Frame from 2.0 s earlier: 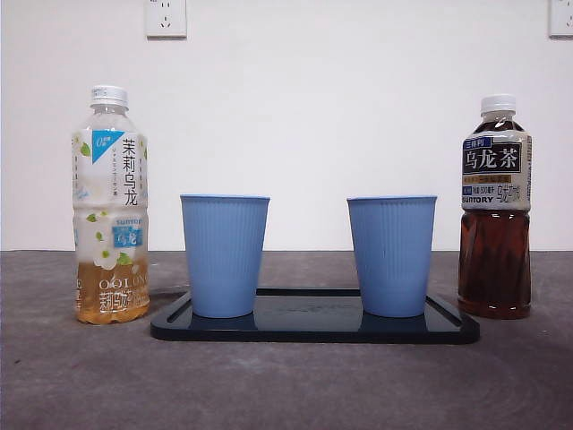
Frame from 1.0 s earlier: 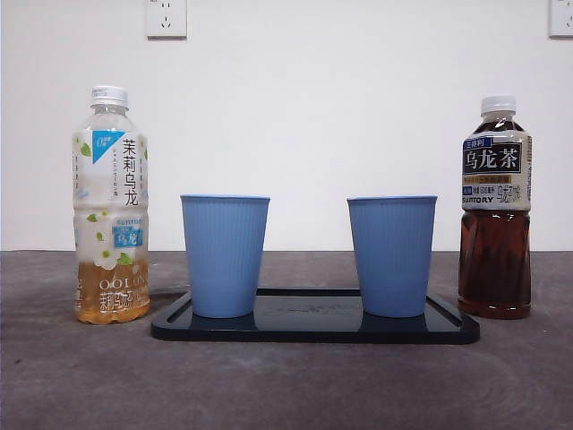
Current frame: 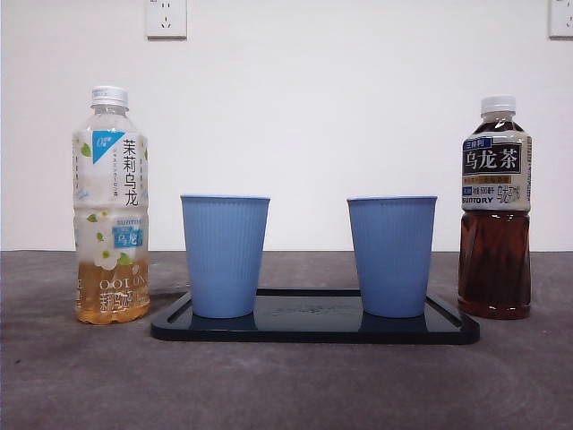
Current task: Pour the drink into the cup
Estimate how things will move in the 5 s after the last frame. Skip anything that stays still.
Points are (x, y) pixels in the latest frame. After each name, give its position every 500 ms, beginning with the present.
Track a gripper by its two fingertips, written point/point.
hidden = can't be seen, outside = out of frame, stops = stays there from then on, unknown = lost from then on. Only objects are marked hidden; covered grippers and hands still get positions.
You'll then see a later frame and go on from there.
dark oolong tea bottle: (495, 211) (495, 211) (495, 211) (495, 211) (499, 210) (517, 195) (527, 109) (538, 90) (526, 106) (516, 116) (511, 119)
right gripper: outside (488, 186)/(567, 208) (467, 223)/(546, 235) (460, 243)/(530, 255) (463, 232)/(507, 241) (481, 220)/(520, 225) (520, 143)/(546, 144) (570, 126)/(571, 121) (571, 131)/(571, 121) (566, 132)/(567, 122) (563, 133)/(565, 122)

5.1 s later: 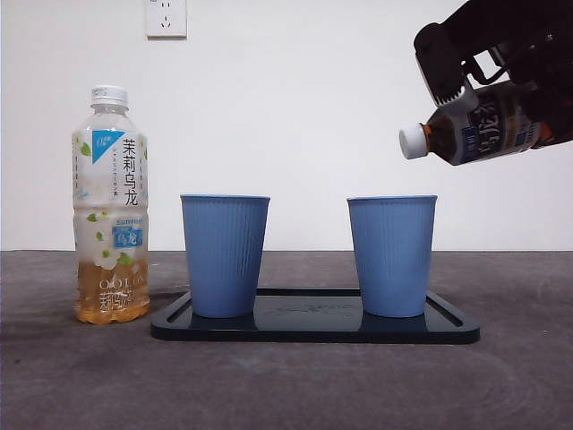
dark oolong tea bottle: (510, 118) (501, 45) (519, 111) (497, 182) (492, 207) stops
left gripper: outside outside outside outside outside outside outside outside (99, 138)/(24, 174) (133, 217)/(55, 235) (153, 240)/(77, 252)
right gripper: (562, 133)/(564, 122) (497, 81)/(533, 78) (482, 145)/(522, 146) (466, 208)/(505, 212) (460, 229)/(500, 234) (452, 233)/(511, 235) (459, 223)/(528, 226) (496, 161)/(561, 170) (530, 57)/(571, 79) outside outside

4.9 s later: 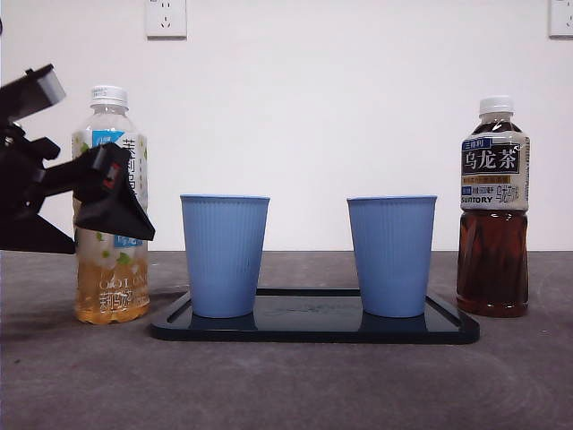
light jasmine tea bottle: (110, 209) (110, 209) (110, 209) (102, 178) (92, 127) (62, 97) (61, 80) (71, 98) (94, 124) (101, 138) (104, 134)
left gripper: (153, 236)/(77, 249) (147, 252)/(83, 259) (135, 257)/(100, 261) (125, 231)/(92, 235) (96, 180)/(66, 180) (32, 135)/(13, 139) (25, 107)/(11, 117) (26, 122)/(19, 129) (42, 144)/(36, 147) (47, 156)/(42, 157) (54, 153)/(46, 155)

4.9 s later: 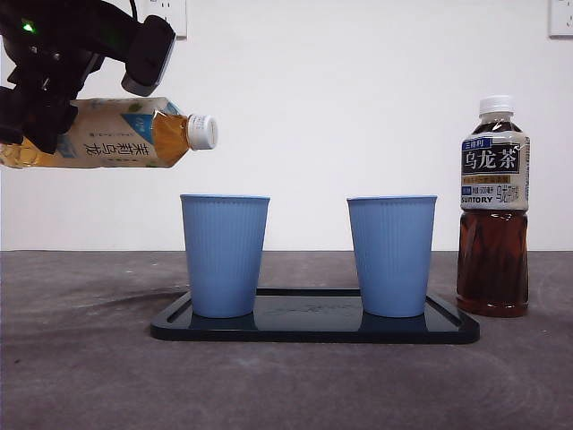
light jasmine tea bottle: (103, 134) (111, 128) (105, 37) (89, 32) (95, 87) (115, 157) (117, 185) (119, 200) (120, 207) stops
left gripper: (52, 152)/(45, 154) (69, 156)/(59, 157) (104, 84)/(74, 81) (114, 79)/(79, 86) (123, 135)/(90, 144) (138, 204)/(108, 211) (137, 232)/(108, 236) (141, 245)/(111, 249) (141, 250)/(110, 254) (152, 246)/(96, 250) (153, 235)/(84, 241)

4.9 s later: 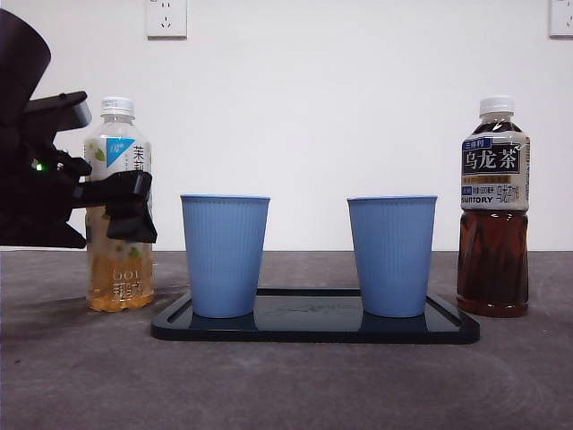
left gripper: (155, 238)/(86, 244) (138, 204)/(64, 211) (107, 131)/(30, 146) (50, 52)/(4, 73) (12, 38)/(0, 61) outside outside outside outside outside outside

